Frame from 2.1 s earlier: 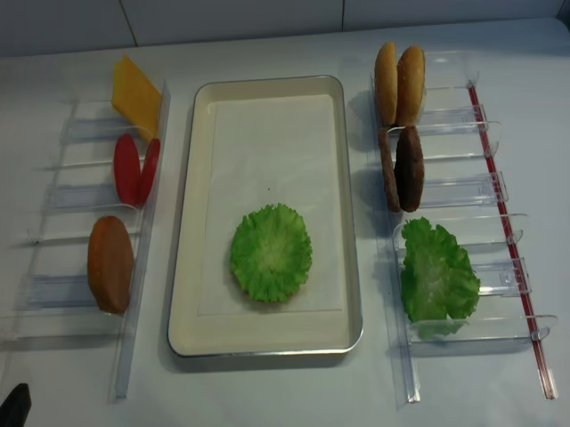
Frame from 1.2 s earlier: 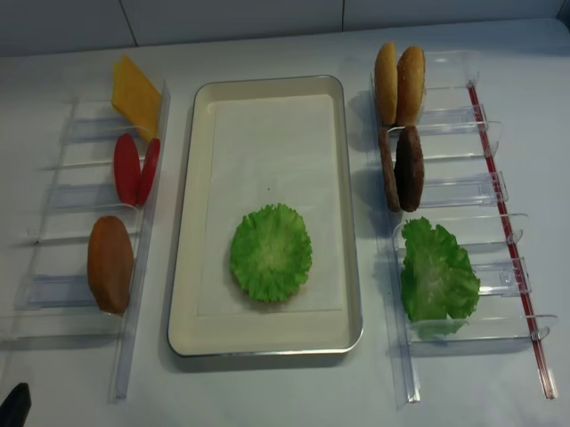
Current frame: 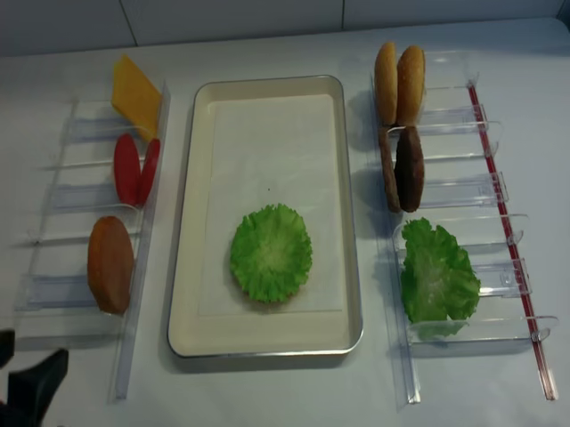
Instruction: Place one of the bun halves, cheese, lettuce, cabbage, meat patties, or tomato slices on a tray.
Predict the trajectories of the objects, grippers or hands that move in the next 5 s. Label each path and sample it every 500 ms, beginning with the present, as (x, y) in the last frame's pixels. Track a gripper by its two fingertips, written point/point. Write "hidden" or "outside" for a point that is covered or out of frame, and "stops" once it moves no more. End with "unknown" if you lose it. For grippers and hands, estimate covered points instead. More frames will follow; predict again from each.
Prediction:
red tomato slice: (149, 172) (149, 172) (149, 172) (149, 172) (149, 172) hidden hidden hidden (171, 174) (208, 219) (235, 208)
black robot gripper: (65, 350)/(11, 331) (82, 258)/(35, 242) (124, 196)/(83, 185) (163, 172)/(127, 167) (167, 169)/(136, 166) (160, 167)/(142, 164) (153, 158)/(143, 156) (151, 143)/(141, 141) (175, 170)/(165, 170) (208, 217)/(200, 221) (229, 194)/(222, 202)

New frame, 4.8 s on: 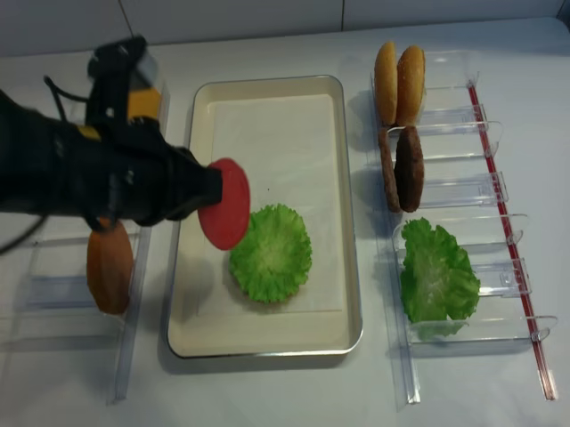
red tomato slice: (224, 204) (260, 217) (270, 234) (271, 239) (269, 243) (267, 245) stops
black robot gripper: (218, 190)/(211, 197) (252, 202)/(245, 210) (261, 218)/(255, 226) (263, 222)/(257, 230) (263, 225)/(255, 235) (266, 223)/(248, 239) (269, 221)/(241, 243) (270, 218)/(238, 239) (269, 214)/(238, 233) (242, 195)/(210, 204) (196, 167)/(163, 167)

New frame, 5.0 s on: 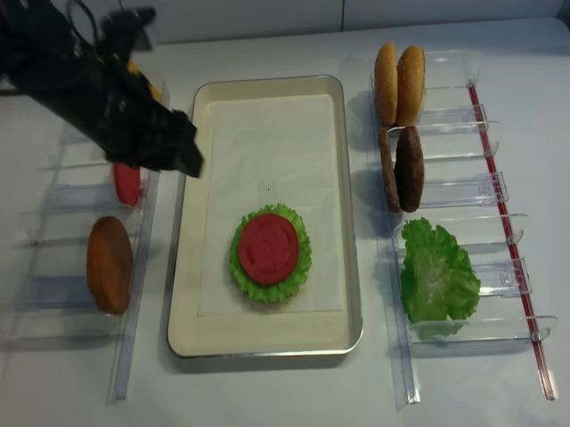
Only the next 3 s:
black robot gripper: (199, 167)/(167, 166) (153, 160)/(118, 168) (110, 217)/(67, 221) (62, 314)/(11, 308) (50, 381)/(0, 366) (52, 396)/(0, 378) (45, 391)/(0, 373)

